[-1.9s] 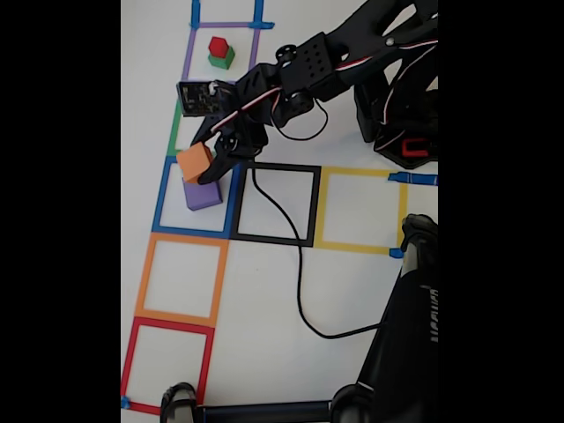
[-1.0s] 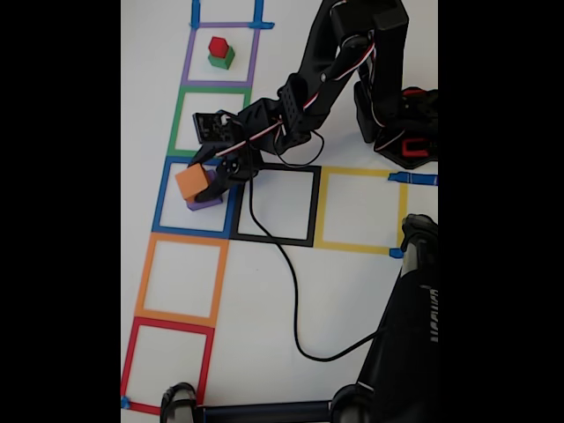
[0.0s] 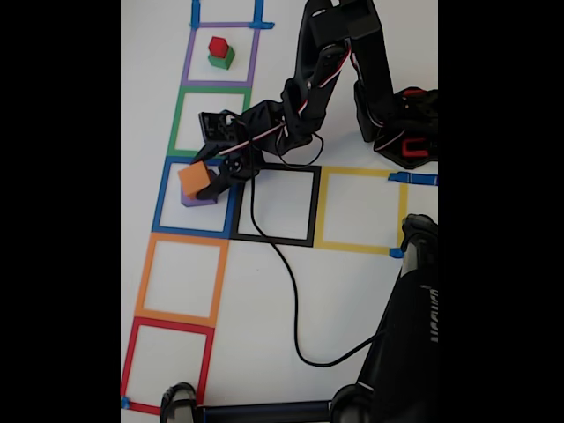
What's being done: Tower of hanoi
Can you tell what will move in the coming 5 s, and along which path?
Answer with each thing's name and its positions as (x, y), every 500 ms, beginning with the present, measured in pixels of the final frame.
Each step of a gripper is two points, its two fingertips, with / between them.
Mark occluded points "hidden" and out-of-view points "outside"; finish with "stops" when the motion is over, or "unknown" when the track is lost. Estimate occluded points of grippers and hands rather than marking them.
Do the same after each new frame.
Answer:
black robot gripper: (198, 197)/(190, 164) (202, 206)/(189, 162) (183, 154)/(181, 134) (229, 61)/(230, 43) (251, 26)/(255, 6) (240, 38)/(249, 9) (218, 54)/(234, 16) (205, 66)/(226, 22) (206, 67)/(226, 26) (204, 62)/(223, 27) (205, 61)/(219, 34)

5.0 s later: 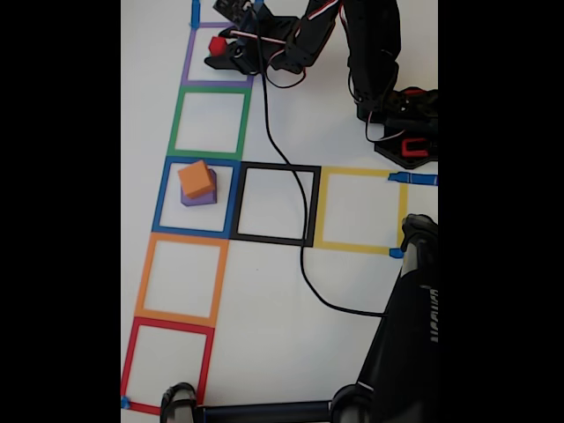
small red cube: (219, 47) (219, 44) (210, 42) (221, 43) (230, 11) (221, 64) (220, 102) (220, 110) (214, 113) stops
black robot gripper: (205, 61)/(219, 34) (212, 54)/(220, 35) (203, 51)/(212, 33) (218, 56)/(225, 37) (229, 26)/(232, 4) (219, 78)/(223, 54) (216, 114)/(220, 91) (215, 120)/(220, 100) (209, 124)/(213, 103) (204, 133)/(209, 101) (218, 78)/(220, 63)

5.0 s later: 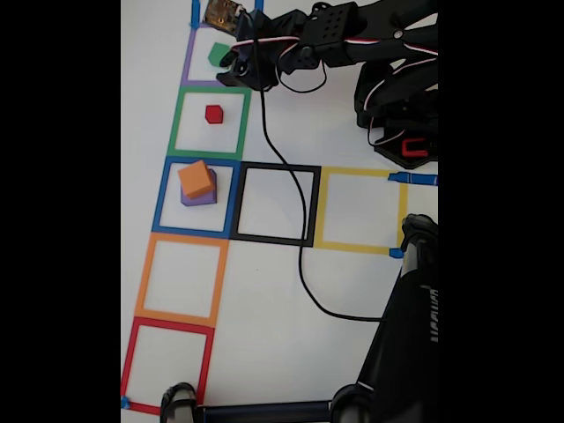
green cube: (221, 56) (221, 56) (221, 56) (221, 56) (221, 56) (221, 56) (221, 56) (220, 52) (218, 47) (217, 38) (228, 21)
black robot gripper: (218, 78)/(220, 63) (250, 4)/(256, 0) (261, 4)/(269, 0) (235, 28)/(253, 2) (211, 49)/(235, 11) (215, 70)/(236, 30) (209, 71)/(227, 36) (209, 65)/(225, 34) (208, 59)/(223, 32) (208, 48)/(221, 24) (221, 36)/(229, 8)

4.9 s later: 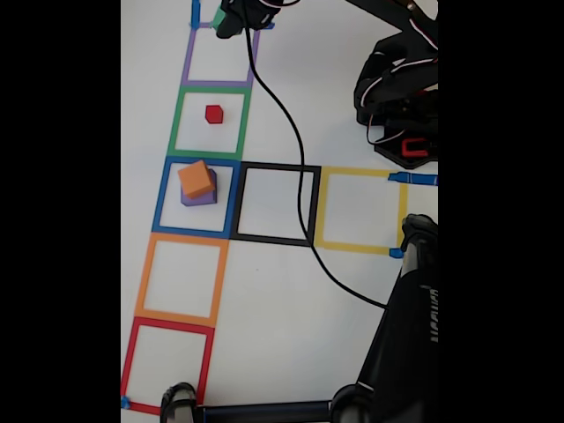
green cube: (225, 21) (241, 20) (219, 78) (201, 134) (193, 158) (193, 168) (191, 171) (190, 173) stops
black robot gripper: (218, 34)/(227, 10) (235, 42)/(240, 4) (215, 99)/(214, 63) (199, 153)/(194, 120) (189, 174)/(185, 145) (189, 184)/(185, 156) (185, 188)/(180, 158) (180, 190)/(174, 158) (175, 193)/(167, 159) (196, 139)/(195, 124) (246, 55)/(245, 41)

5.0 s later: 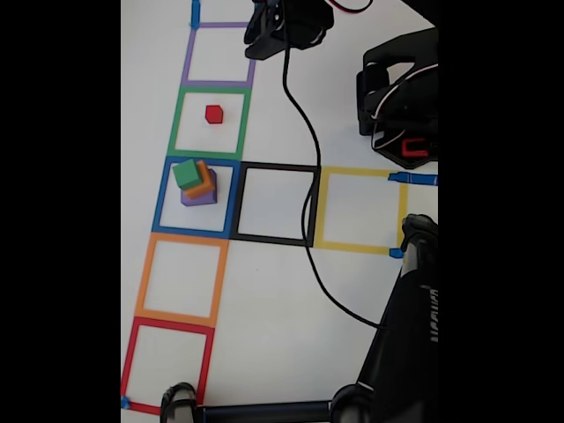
small red cube: (214, 115) (214, 115) (214, 115) (214, 115) (214, 115) (214, 115) (214, 115) (214, 115) (214, 113) (209, 107) (201, 97)
black robot gripper: (246, 55)/(245, 41) (254, 22)/(262, 7) (225, 70)/(233, 40) (209, 95)/(219, 58) (205, 112)/(213, 75) (201, 124)/(208, 87) (204, 130)/(211, 93) (207, 133)/(212, 99) (209, 126)/(214, 102) (205, 117)/(210, 96) (198, 109)/(202, 86)

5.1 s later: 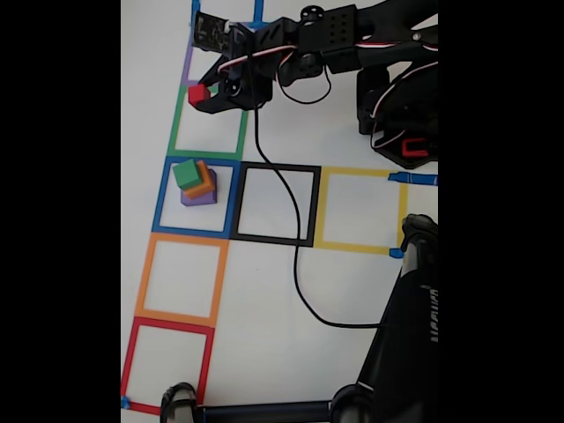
small red cube: (199, 95) (215, 49) (199, 104) (194, 125) (188, 145) (182, 166) stops
black robot gripper: (196, 108)/(200, 84) (216, 65)/(213, 31) (200, 119)/(197, 89) (194, 138)/(192, 110) (189, 158)/(186, 132) (183, 177)/(180, 153) (179, 168)/(176, 146) (175, 158)/(172, 138) (176, 143)/(175, 121) (197, 104)/(205, 67) (218, 65)/(234, 13)

